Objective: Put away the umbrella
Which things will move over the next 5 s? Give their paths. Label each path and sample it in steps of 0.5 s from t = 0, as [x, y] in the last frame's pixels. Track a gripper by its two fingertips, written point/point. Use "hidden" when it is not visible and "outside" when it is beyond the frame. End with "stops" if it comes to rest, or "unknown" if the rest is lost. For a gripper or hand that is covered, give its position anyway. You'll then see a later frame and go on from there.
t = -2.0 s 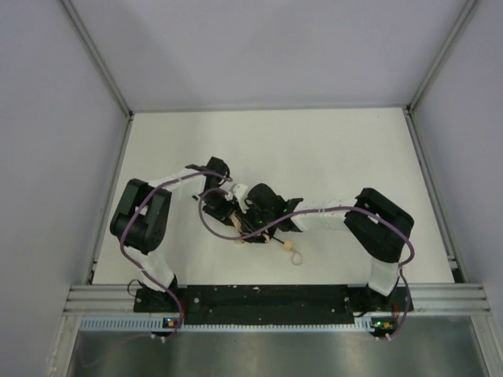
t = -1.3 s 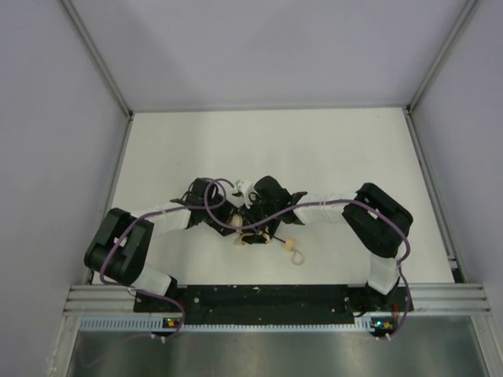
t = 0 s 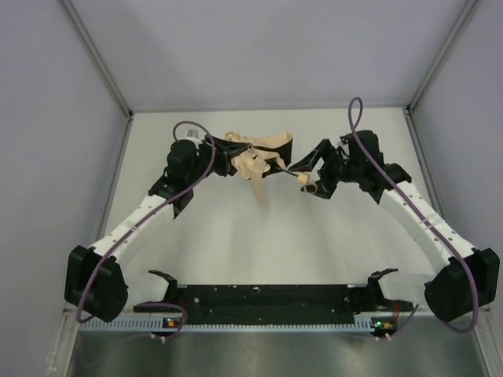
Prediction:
beige and black folding umbrella: [257, 157] [258, 144] [258, 141] [258, 141] [262, 157] [264, 183] [262, 198] [258, 211] [251, 217] [245, 220] [240, 220]
robot's left gripper: [249, 155]/[250, 145] [250, 140]/[248, 130] [250, 138]/[248, 128] [250, 137]/[248, 127] [256, 151]/[255, 140] [254, 186]/[257, 175] [249, 205]/[254, 195] [245, 219]/[252, 212] [241, 224]/[249, 217] [239, 222]/[247, 216] [234, 222]/[241, 216]
robot's right gripper: [291, 170]/[302, 188] [275, 177]/[276, 200] [263, 180]/[264, 196] [257, 181]/[258, 188] [258, 158]/[258, 158] [261, 148]/[261, 148] [260, 176]/[260, 176] [253, 209]/[253, 209] [252, 220]/[252, 220] [243, 223]/[243, 223] [240, 225]/[240, 225]

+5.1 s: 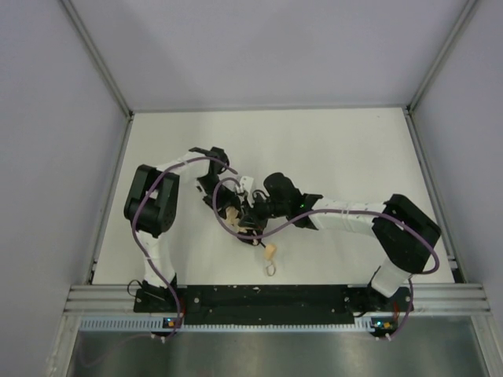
beige and black folding umbrella: [239, 221] [237, 220] [234, 215] [233, 208] [237, 196] [226, 169] [218, 184] [224, 204] [247, 208] [259, 220] [258, 219]
robot's left gripper: [234, 223]/[241, 217] [234, 223]/[240, 215] [230, 215]/[236, 207] [228, 210]/[234, 203] [227, 201]/[233, 194] [218, 162]/[225, 154] [203, 161]/[214, 160] [210, 198]/[220, 197] [256, 211]/[260, 214] [261, 210]/[263, 214] [252, 197]/[257, 201]
robot's right gripper: [238, 226]/[238, 226] [231, 227]/[231, 227] [235, 222]/[235, 222] [231, 227]/[231, 226] [236, 250]/[240, 239] [267, 208]/[278, 206] [285, 211]/[296, 216] [285, 220]/[297, 224] [273, 214]/[279, 206] [259, 230]/[260, 225] [255, 223]/[255, 222]

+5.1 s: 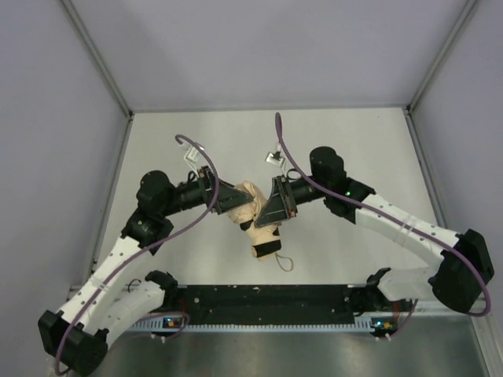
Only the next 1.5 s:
beige and black folding umbrella: [258, 219] [276, 190] [306, 147] [309, 148]
robot's left gripper: [246, 191]/[251, 196] [215, 185]/[228, 180] [208, 201]/[218, 199] [207, 193]/[217, 190]
robot's right gripper: [256, 225]/[256, 225] [275, 193]/[277, 194] [307, 139]/[310, 141] [310, 139]/[324, 148]

